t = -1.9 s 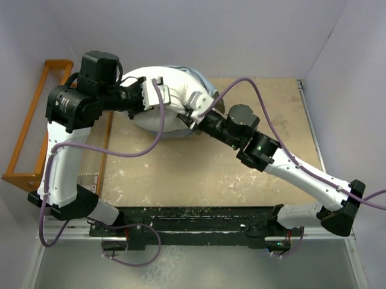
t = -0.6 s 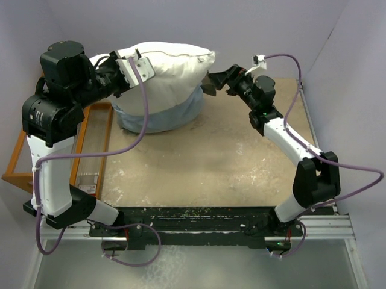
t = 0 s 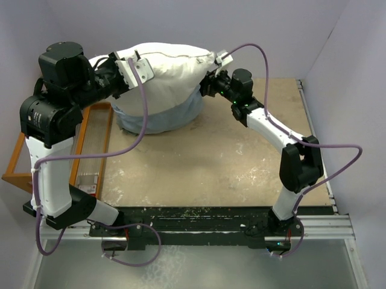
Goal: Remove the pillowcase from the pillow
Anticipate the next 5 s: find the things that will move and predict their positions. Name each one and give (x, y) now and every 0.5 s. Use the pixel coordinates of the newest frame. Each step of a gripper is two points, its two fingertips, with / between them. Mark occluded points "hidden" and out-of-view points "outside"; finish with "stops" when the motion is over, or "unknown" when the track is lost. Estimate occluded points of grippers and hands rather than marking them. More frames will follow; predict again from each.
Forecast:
white pillow: (156, 82) (155, 79) (152, 70) (145, 63) (144, 69) (144, 74) (149, 75) (153, 78) (171, 94) (180, 108) (176, 110)
blue pillowcase: (159, 113) (160, 113) (159, 118) (148, 120) (145, 126) (144, 131) (149, 139) (152, 144) (156, 146) (154, 146) (154, 144)
robot's left gripper: (138, 67)/(138, 67) (129, 44)/(129, 44) outside (126, 10)/(126, 10) (133, 24)/(133, 24) (129, 29)/(129, 29) (126, 23)/(126, 23) (137, 28)/(137, 28) (171, 61)/(171, 61) (183, 92)/(183, 92) (182, 94)/(182, 94)
robot's right gripper: (194, 81)/(204, 76) (213, 98)/(213, 98) (223, 119)/(224, 119) (223, 93)/(234, 90) (187, 102)/(197, 98) (178, 96)/(179, 96) (190, 122)/(190, 122) (191, 127)/(200, 127) (217, 58)/(237, 36) (197, 96)/(209, 67) (193, 122)/(197, 93)

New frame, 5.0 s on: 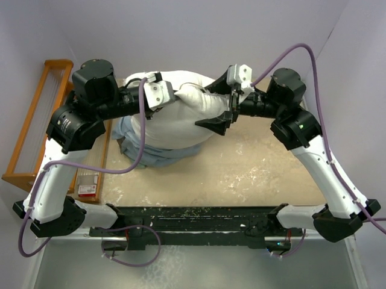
white pillow: (176, 110) (185, 98) (194, 87) (195, 88) (195, 90) (201, 85) (230, 74) (233, 72) (227, 74) (231, 71) (240, 66)
blue pillowcase: (154, 143) (154, 135) (154, 126) (156, 125) (157, 126) (158, 126) (173, 124) (181, 113) (177, 117) (178, 119) (182, 120)
robot's left gripper: (182, 94)/(182, 94) (180, 88)/(180, 90) (154, 92)/(160, 108) (125, 107)/(131, 119) (130, 110)/(138, 128) (134, 117)/(134, 117) (126, 117)/(129, 121) (130, 117)/(140, 133) (135, 117)/(147, 128) (144, 115)/(151, 120) (140, 112)/(140, 112)
robot's right gripper: (195, 122)/(198, 92) (187, 95)/(187, 94) (229, 72)/(230, 71) (225, 82)/(226, 81) (226, 81)/(228, 79) (235, 76)/(236, 75) (279, 57)/(280, 57) (276, 56)/(278, 56) (271, 61)/(272, 60) (271, 62)/(272, 62) (287, 47)/(288, 47)

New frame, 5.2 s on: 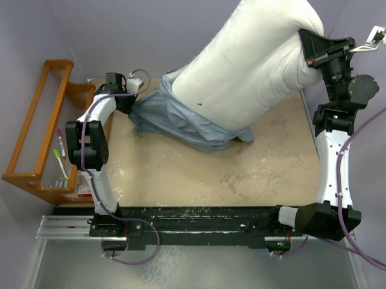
white pillow: (243, 64) (252, 64) (271, 61) (316, 59) (304, 74) (247, 79) (244, 102) (240, 107) (235, 113) (233, 115) (232, 115)
blue pillowcase: (183, 120) (180, 128) (178, 131) (176, 136) (161, 119) (126, 117) (140, 133) (137, 130) (135, 127) stops
robot's left gripper: (130, 112)/(130, 112) (119, 121)/(119, 121) (112, 121)/(112, 121) (106, 119)/(106, 119) (108, 43)/(108, 43) (115, 40)/(115, 40) (144, 102)/(160, 114) (120, 106)/(139, 112) (122, 139)/(141, 145) (114, 135)/(134, 139) (114, 151)/(135, 154)
robot's right gripper: (305, 28)/(306, 28) (330, 18)/(331, 19) (357, 23)/(358, 24) (382, 24)/(383, 26) (310, 33)/(311, 34) (293, 27)/(294, 28) (282, 93)/(292, 108) (291, 115)/(309, 129) (302, 142)/(318, 160) (280, 142)/(303, 148) (268, 146)/(291, 147)

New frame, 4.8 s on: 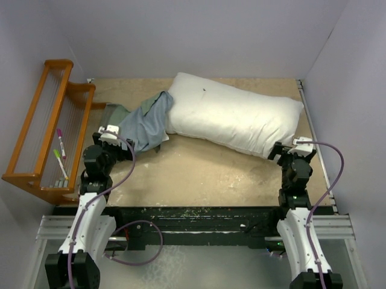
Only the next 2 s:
robot's left gripper: (113, 138)/(134, 143) (117, 151)/(137, 156) (115, 153)/(135, 157) stops
robot's right gripper: (274, 144)/(296, 148) (266, 146)/(289, 146) (265, 146)/(287, 146) (266, 151)/(288, 153) (262, 151)/(284, 151)

